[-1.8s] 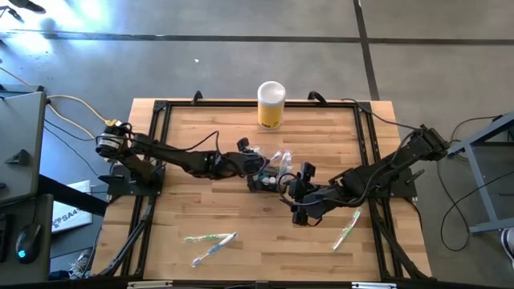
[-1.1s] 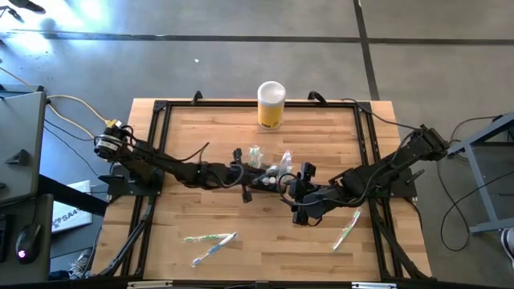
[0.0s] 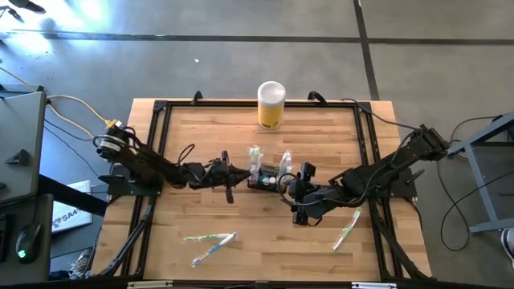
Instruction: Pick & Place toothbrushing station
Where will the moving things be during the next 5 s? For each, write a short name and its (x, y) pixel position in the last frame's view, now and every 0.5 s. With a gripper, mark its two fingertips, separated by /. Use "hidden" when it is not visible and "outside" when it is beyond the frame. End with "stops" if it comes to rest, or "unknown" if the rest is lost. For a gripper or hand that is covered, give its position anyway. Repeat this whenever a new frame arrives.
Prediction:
wrapped green toothbrush: (208, 237) (208, 237) (208, 237) (208, 237) (208, 237) (208, 237) (208, 237) (208, 237) (208, 237) (209, 234) (214, 226)
robot's left gripper: (253, 174)/(253, 174) (255, 174)/(255, 174) (256, 176)/(256, 177) (256, 177)/(256, 180) (256, 177)/(256, 186) (249, 170)/(250, 180) (222, 203)/(220, 214) (201, 229)/(199, 240) (196, 230)/(195, 240) (191, 229)/(191, 229) (195, 213)/(195, 213)

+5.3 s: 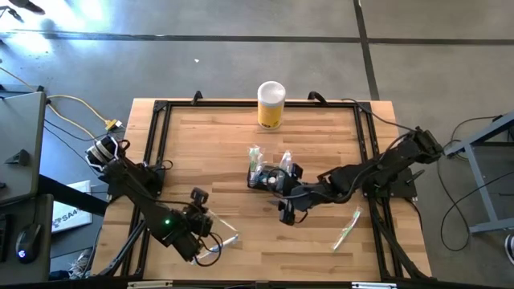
wrapped green toothbrush: (219, 219) (235, 210) (247, 205) (249, 199) (250, 195) (253, 200) (264, 207) (280, 207) (296, 186) (314, 178) (295, 195)
robot's left gripper: (207, 209)/(207, 209) (228, 196)/(228, 196) (242, 193)/(242, 193) (245, 187)/(245, 187) (246, 189)/(246, 189) (248, 199)/(246, 200) (240, 214)/(239, 215) (239, 213)/(237, 218) (236, 208)/(235, 217) (240, 208)/(238, 217) (244, 210)/(240, 220)
robot's right gripper: (269, 201)/(272, 187) (255, 212)/(256, 198) (250, 205)/(251, 191) (249, 207)/(250, 194) (250, 204)/(250, 195) (252, 200)/(252, 198) (261, 216)/(261, 215) (280, 210)/(280, 209) (303, 188)/(303, 187) (319, 176)/(319, 175) (299, 200)/(299, 199)

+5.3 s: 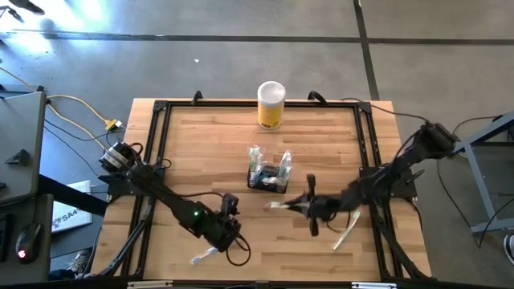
wrapped green toothbrush: (284, 206) (276, 187) (268, 169) (265, 172) (263, 174) (265, 174) (270, 185) (271, 192) (270, 191) (268, 191) (258, 185)
robot's left gripper: (240, 212)/(236, 222) (242, 211)/(238, 222) (240, 211)/(238, 221) (241, 212)/(238, 222) (241, 212)/(238, 222) (240, 213)/(238, 224) (238, 187)/(240, 198) (264, 187)/(266, 201) (275, 184)/(275, 198) (277, 189)/(277, 196) (271, 190)/(271, 191)
robot's right gripper: (285, 208)/(285, 207) (282, 195)/(282, 194) (273, 176)/(273, 175) (266, 179)/(265, 178) (266, 183)/(266, 182) (267, 180)/(266, 179) (274, 187)/(274, 185) (276, 195)/(276, 194) (275, 191)/(275, 190) (274, 191)/(274, 190) (276, 193)/(276, 181)

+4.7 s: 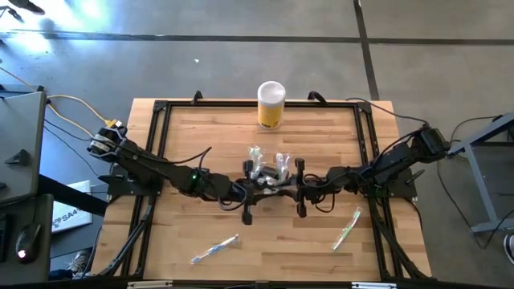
wrapped green toothbrush: (267, 190) (252, 181) (245, 170) (255, 163) stops
robot's left gripper: (276, 192)/(276, 193) (254, 192)/(254, 193) (245, 171)/(246, 172) (253, 167)/(253, 168) (255, 174)/(255, 175) (255, 176)/(255, 178) (252, 164)/(254, 173) (232, 203)/(230, 214) (203, 246)/(203, 256) (198, 248)/(198, 259) (198, 249)/(199, 258)
robot's right gripper: (274, 192)/(274, 189) (280, 201)/(282, 184) (283, 203)/(286, 187) stops

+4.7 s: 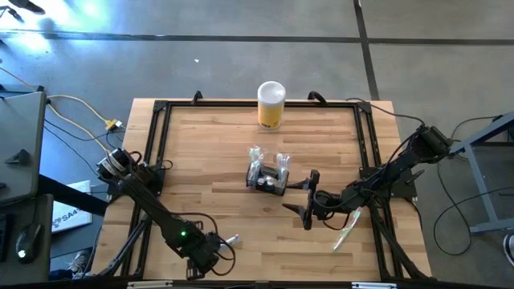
wrapped blue toothbrush: (215, 250) (215, 248) (212, 232) (221, 217) (242, 209) (256, 209) (269, 209) (279, 212) (281, 210) (280, 208) (279, 206)
robot's left gripper: (200, 250)/(200, 260) (199, 252)/(199, 258) (194, 248)/(194, 248) (205, 204)/(205, 204) (241, 193)/(241, 193) (255, 184)/(255, 184) (266, 197)/(266, 197) (278, 197)/(278, 197) (281, 199)/(281, 199) (280, 199)/(280, 199) (279, 208)/(275, 207)
robot's right gripper: (283, 205)/(285, 188) (283, 205)/(285, 189) (283, 204)/(285, 188) (284, 205)/(285, 188) (282, 215)/(279, 199) (276, 199)/(275, 185) (276, 202)/(274, 188) (277, 206)/(275, 193) (277, 205)/(276, 196) (277, 202)/(277, 202) (277, 203)/(277, 203)

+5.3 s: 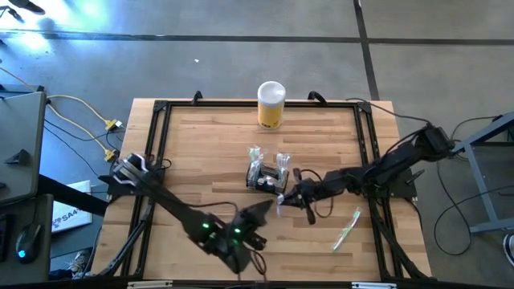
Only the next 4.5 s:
wrapped blue toothbrush: (279, 204) (296, 193) (293, 187) (289, 182) (285, 176) (282, 172) stops
robot's left gripper: (274, 200)/(270, 201) (242, 179)/(242, 188) (238, 180)/(238, 189) (238, 181)/(238, 189) (238, 183)/(238, 191) (240, 184)/(239, 192) (239, 186)/(239, 194) (239, 186)/(239, 194) (239, 186)/(239, 194) (238, 193)/(238, 201)
robot's right gripper: (278, 204)/(278, 204) (296, 191)/(296, 190) (285, 182)/(285, 182) (280, 179)/(280, 179) (279, 177)/(280, 177) (279, 168)/(280, 168) (278, 174)/(279, 173) (278, 180)/(279, 174) (282, 183)/(286, 168) (305, 200)/(309, 184)

